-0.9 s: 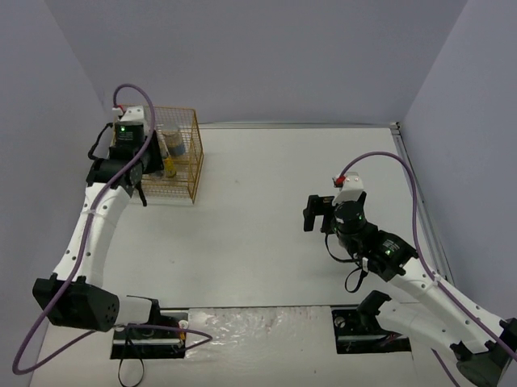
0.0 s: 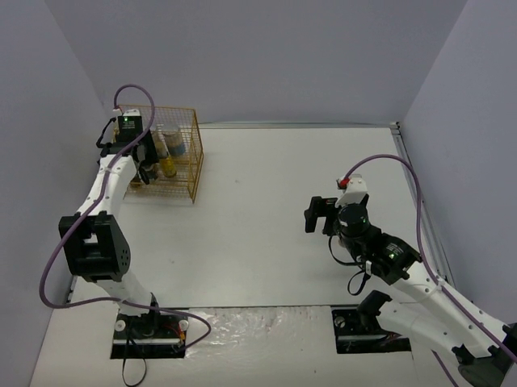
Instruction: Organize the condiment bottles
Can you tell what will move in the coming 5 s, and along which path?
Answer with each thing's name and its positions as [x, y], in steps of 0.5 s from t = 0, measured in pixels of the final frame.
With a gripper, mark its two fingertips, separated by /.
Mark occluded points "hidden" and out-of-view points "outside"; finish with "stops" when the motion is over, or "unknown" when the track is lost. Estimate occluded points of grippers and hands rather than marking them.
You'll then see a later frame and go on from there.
black-lidded brown spice jar: hidden hidden hidden hidden hidden [318, 224] [257, 205] [246, 207] stops
robot's left gripper: [144, 161]/[153, 159] [144, 171]/[159, 167] [144, 164]/[173, 158] [152, 183]/[182, 184] [155, 182]/[186, 183] [155, 182]/[185, 183] [148, 184]/[179, 184] [148, 183]/[179, 182] [152, 184]/[183, 184] [178, 186]/[205, 188] [224, 200]/[250, 206]
robot's right gripper: [306, 212]/[336, 209] [308, 214]/[337, 212] [332, 217]/[362, 225] [341, 223]/[367, 235] [343, 223]/[359, 230] [320, 217]/[330, 219] [245, 199]/[254, 197] [237, 203]/[247, 199] [237, 216]/[260, 207] [264, 216]/[291, 205] [296, 210]/[327, 204]

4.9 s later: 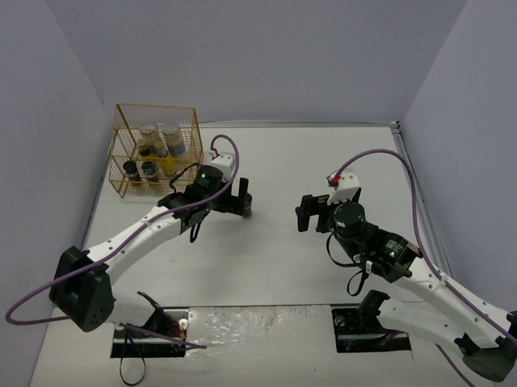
black-lidded brown spice jar: [246, 207] [246, 207] [246, 207] [231, 198] [204, 184] [171, 170] [169, 175] stops
robot's left gripper: [221, 197]/[247, 204] [236, 198]/[259, 204] [243, 201]/[254, 204] [232, 196]/[241, 198] [162, 157]/[173, 156] [159, 162]/[169, 160] [165, 170]/[174, 168] [160, 174]/[179, 169] [134, 163]/[165, 156] [115, 207]/[149, 201] [121, 223]/[153, 216]
robot's right gripper: [297, 209]/[328, 203] [297, 215]/[327, 209] [298, 217]/[328, 211] [298, 217]/[328, 212] [297, 218]/[327, 212] [297, 218]/[327, 212] [297, 218]/[327, 212] [297, 218]/[327, 212] [306, 210]/[336, 206] [351, 189]/[388, 190] [357, 196]/[394, 198]

